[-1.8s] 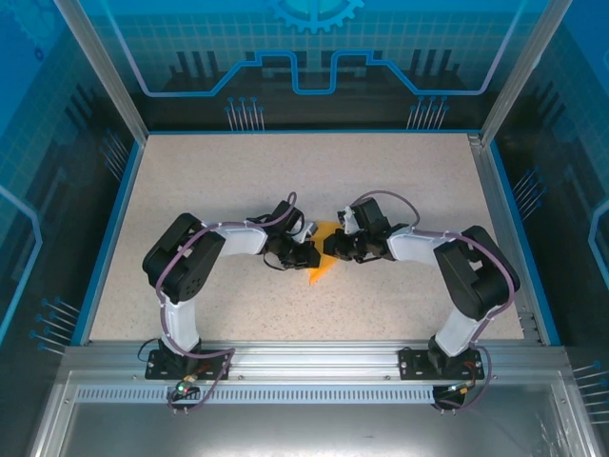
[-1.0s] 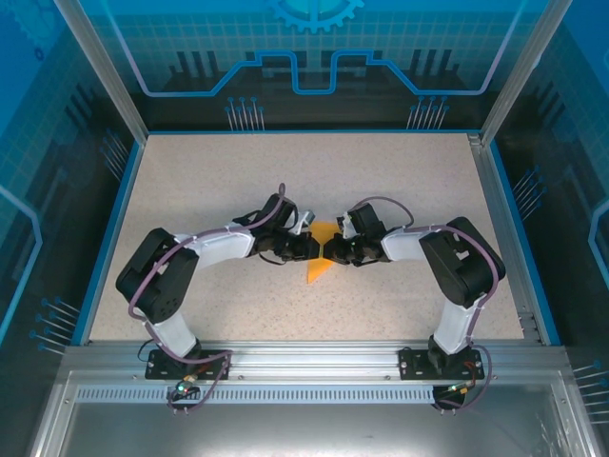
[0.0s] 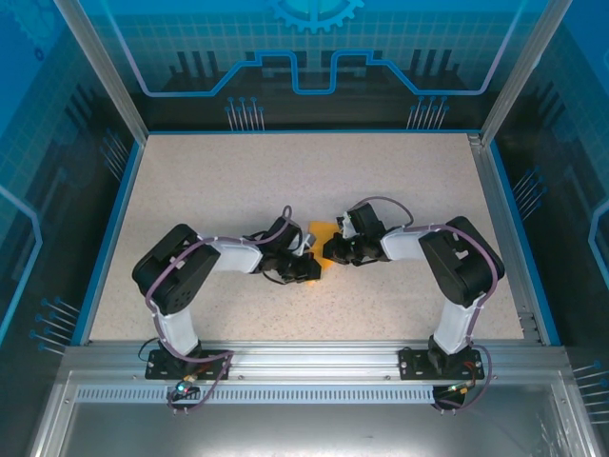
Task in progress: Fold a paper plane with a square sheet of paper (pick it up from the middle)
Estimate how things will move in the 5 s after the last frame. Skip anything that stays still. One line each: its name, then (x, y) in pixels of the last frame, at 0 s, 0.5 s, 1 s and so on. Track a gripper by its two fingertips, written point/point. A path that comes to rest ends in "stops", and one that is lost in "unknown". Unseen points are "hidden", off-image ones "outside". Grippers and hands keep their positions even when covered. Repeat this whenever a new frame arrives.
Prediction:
robot's left gripper: (319, 278)/(320, 278) (309, 282)/(311, 282) (304, 282)/(306, 281) (316, 270)/(319, 269) (314, 273)/(316, 272) (314, 273)/(316, 272) (314, 273)/(315, 273) (314, 273)/(315, 273) (317, 257)/(321, 257) (316, 258)/(320, 257) (312, 260)/(315, 260)
robot's right gripper: (323, 256)/(324, 256) (323, 256)/(324, 256) (323, 256)/(324, 256) (323, 255)/(324, 256) (325, 247)/(327, 248) (323, 266)/(324, 267) (333, 257)/(334, 258) (343, 245)/(346, 247) (342, 246)/(351, 250) (337, 250)/(346, 254) (335, 249)/(344, 254)

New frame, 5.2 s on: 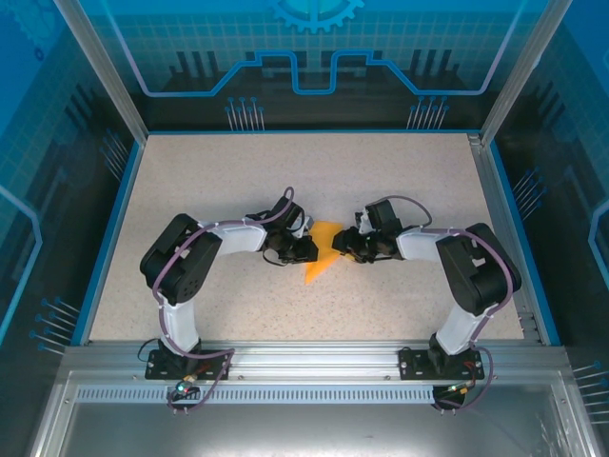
robot's left gripper: (312, 260)/(315, 260) (312, 259)/(316, 259) (307, 254)/(312, 254) (305, 246)/(313, 245) (305, 248)/(314, 248) (311, 262)/(322, 265) (306, 278)/(321, 284) (304, 273)/(318, 278) stops
robot's right gripper: (333, 247)/(341, 253) (328, 241)/(336, 246) (326, 232)/(330, 234) (331, 237)/(332, 238) (333, 237)/(334, 238) (323, 232)/(328, 236) stops

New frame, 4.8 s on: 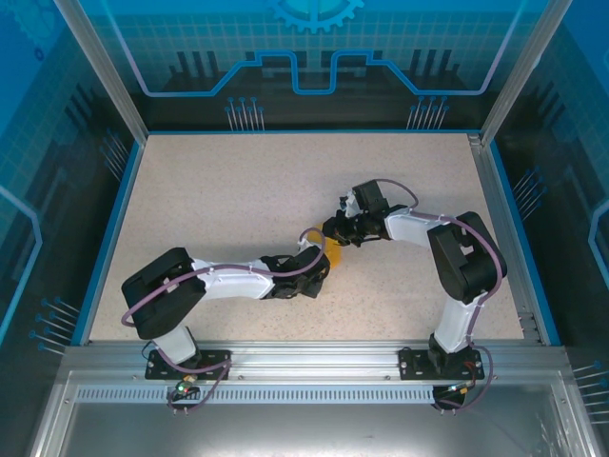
orange folded paper: (322, 254) (322, 254) (322, 254) (324, 254) (325, 252) (325, 251) (325, 251) (326, 251) (326, 250) (325, 249) (344, 242)
robot's left gripper: (304, 276)/(315, 280) (304, 276)/(313, 279) (305, 277)/(310, 278) (311, 279)/(314, 280) (318, 279)/(320, 280) (315, 277)/(322, 280) (319, 272)/(329, 275) (311, 269)/(317, 269) (310, 271)/(318, 271) (293, 262)/(302, 260) (267, 244)/(280, 241)
robot's right gripper: (321, 235)/(324, 237) (322, 236)/(324, 238) (322, 236)/(324, 238) (326, 230)/(337, 237) (343, 238)/(356, 245) (341, 254)/(345, 257) (335, 260)/(341, 263) (338, 241)/(347, 248) (330, 237)/(336, 242) (321, 233)/(322, 233) (345, 218)/(346, 219)

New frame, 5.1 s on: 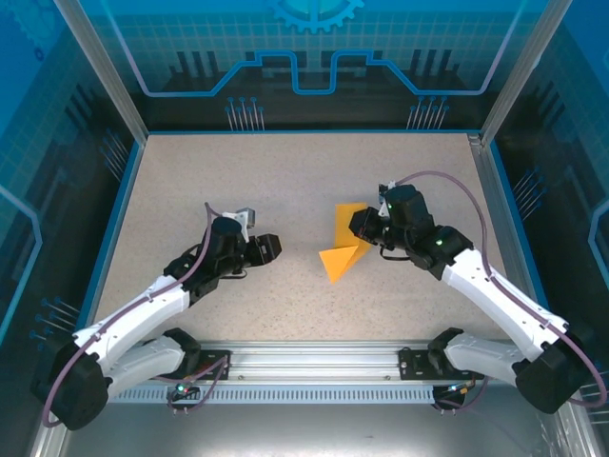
orange folded paper: (348, 240) (342, 258) (336, 263) (335, 264) (335, 265) (337, 264) (339, 262) (341, 257) stops
robot's left gripper: (265, 245)/(279, 242) (273, 251)/(287, 250) (303, 277)/(318, 282) (310, 280)/(327, 289) (312, 281)/(326, 289) (318, 282)/(324, 285) (321, 283)/(324, 285) (328, 280)/(330, 281) stops
robot's right gripper: (351, 222)/(352, 222) (338, 238)/(339, 239) (332, 239)/(339, 244) (330, 237)/(338, 243) (330, 237)/(337, 243) (332, 240)/(340, 246) (342, 242)/(356, 252) (361, 247)/(374, 255) (349, 264)/(357, 269) (344, 263)/(349, 266) (336, 256)/(339, 259)

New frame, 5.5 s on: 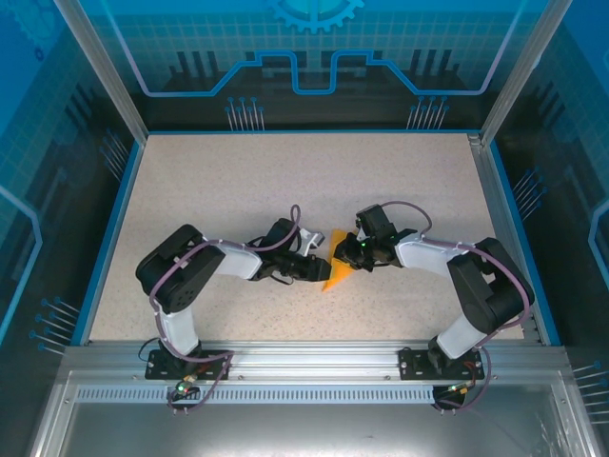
robot's right gripper: (336, 257)/(339, 259) (335, 255)/(339, 258) (338, 255)/(342, 258) (345, 253)/(349, 256) (339, 255)/(343, 257) (339, 250)/(343, 253) (335, 247)/(339, 250) (338, 249)/(341, 251) (337, 249)/(340, 251) (332, 240)/(336, 243) (331, 246)/(335, 248)

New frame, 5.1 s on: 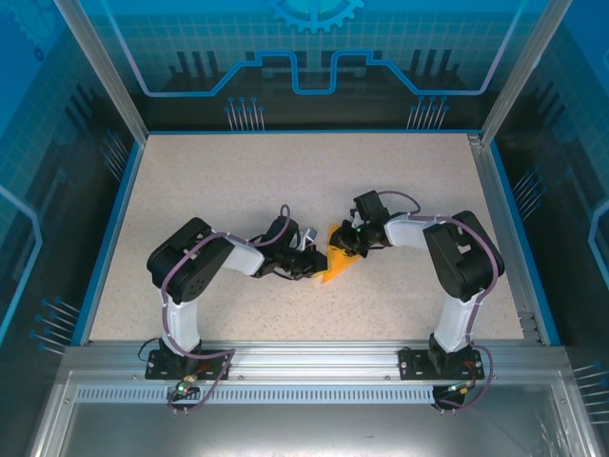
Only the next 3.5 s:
robot's left gripper: (328, 270)/(329, 270) (326, 273)/(328, 272) (326, 275)/(326, 275) (324, 277)/(324, 277) (321, 284)/(321, 284) (315, 288)/(315, 288) (332, 268)/(335, 267) (332, 277)/(336, 276)

